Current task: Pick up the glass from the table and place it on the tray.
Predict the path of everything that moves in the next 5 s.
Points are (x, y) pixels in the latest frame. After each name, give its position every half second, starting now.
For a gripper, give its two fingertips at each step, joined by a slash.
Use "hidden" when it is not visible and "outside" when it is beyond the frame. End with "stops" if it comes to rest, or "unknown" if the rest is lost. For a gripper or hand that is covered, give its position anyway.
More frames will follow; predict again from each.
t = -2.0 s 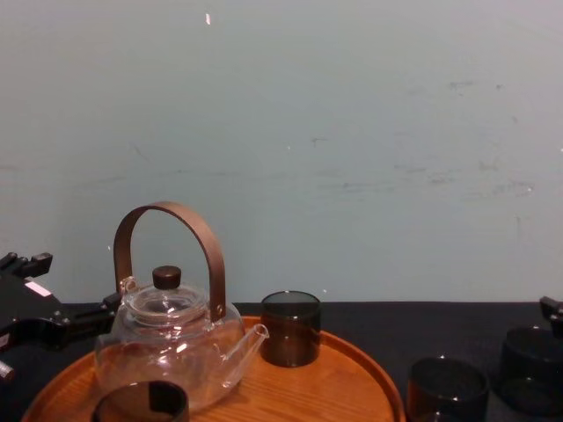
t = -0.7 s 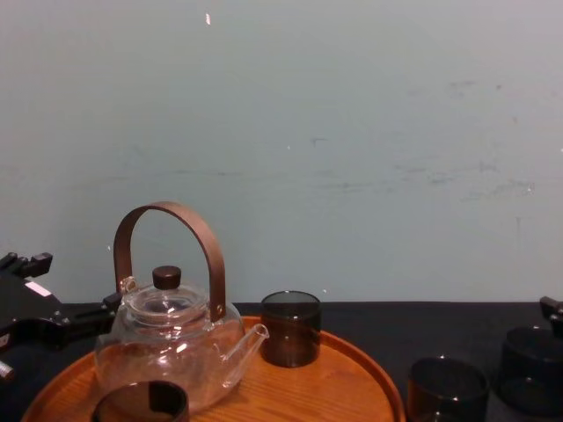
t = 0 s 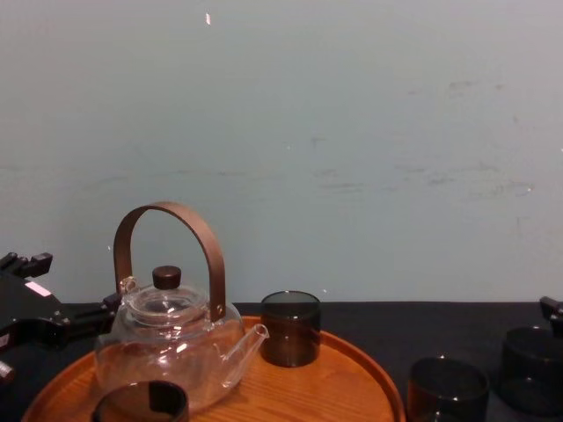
right gripper: (545, 306)/(561, 277) (530, 318)/(561, 288) (501, 356)/(561, 317) (461, 398)/(522, 354) (451, 412)/(513, 373) (448, 420)/(510, 389) (444, 420)/(505, 387) (435, 413)/(492, 379) (424, 408)/(479, 376) (417, 405)/(471, 373) (416, 403)/(467, 373)

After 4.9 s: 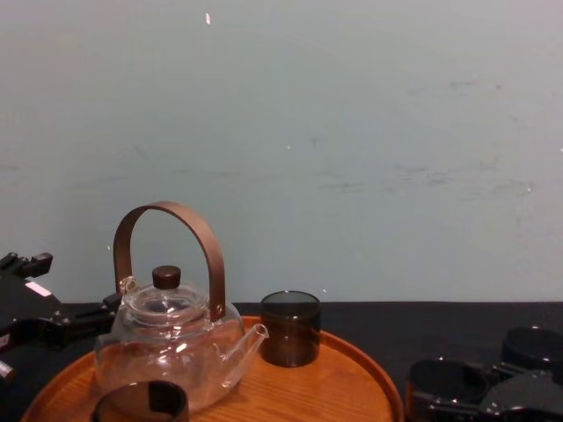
dark smoked glass cup: (446, 402) (447, 402) (435, 390) (365, 378) (307, 385) (280, 396) (272, 409) (269, 418) stops
right gripper: (416, 403)/(467, 373) (417, 403)/(467, 373) (404, 387)/(454, 354) (331, 376)/(382, 337) (272, 386)/(329, 343) (244, 400)/(303, 358) (238, 416)/(294, 378) (232, 420)/(293, 385) (233, 420)/(295, 385) (261, 408)/(320, 359) (331, 396)/(392, 347)

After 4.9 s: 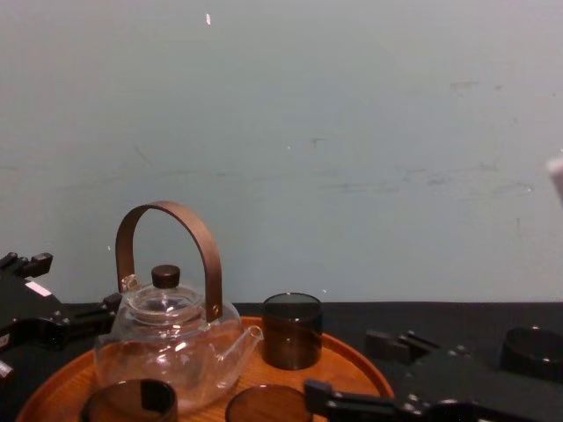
dark smoked glass cup: (535, 371) (535, 371) (535, 371) (535, 371) (535, 371) (535, 371) (535, 371) (534, 370) (530, 364) (526, 359) (514, 345)
right gripper: (310, 394)/(370, 344) (419, 405)/(477, 358) (516, 407)/(561, 365) (553, 379)/(561, 343) (545, 363)/(561, 331) (539, 362)/(561, 330) (526, 358)/(561, 330) (514, 354)/(561, 329) (507, 350)/(555, 328) (501, 345)/(548, 326) (485, 335)/(534, 318)

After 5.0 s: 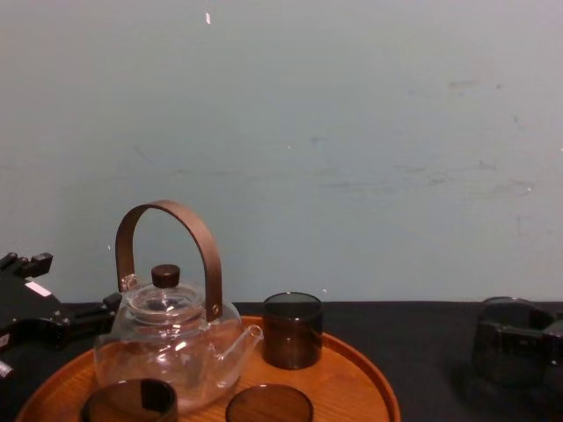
dark smoked glass cup: (511, 342) (452, 335) (401, 334) (384, 342) (382, 338) (385, 336) (390, 334) (386, 328) (372, 330) (358, 332) (345, 341)
right gripper: (482, 332)/(531, 316) (422, 327)/(471, 309) (371, 326)/(419, 306) (353, 336)/(401, 314) (351, 333)/(398, 309) (355, 332)/(401, 305) (360, 330)/(407, 302) (358, 324)/(403, 296) (344, 326)/(388, 299) (331, 329)/(373, 302) (318, 338)/(359, 311)

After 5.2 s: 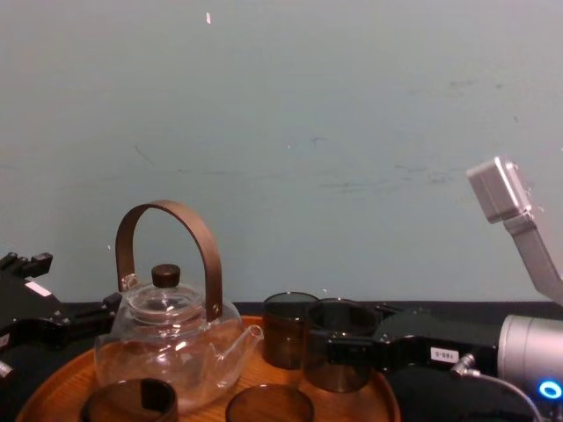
dark smoked glass cup: (340, 345) (340, 351) (335, 356) (332, 360) (331, 364) (330, 366) (328, 370) stops
right gripper: (313, 342)/(355, 315) (312, 347)/(354, 321) (307, 352)/(349, 325) (305, 358)/(346, 330) (303, 362)/(345, 334) (302, 363)/(344, 335) (303, 356)/(348, 327) (323, 315)/(366, 286) (393, 270)/(438, 245) (473, 277)/(515, 251) (525, 295)/(555, 267)

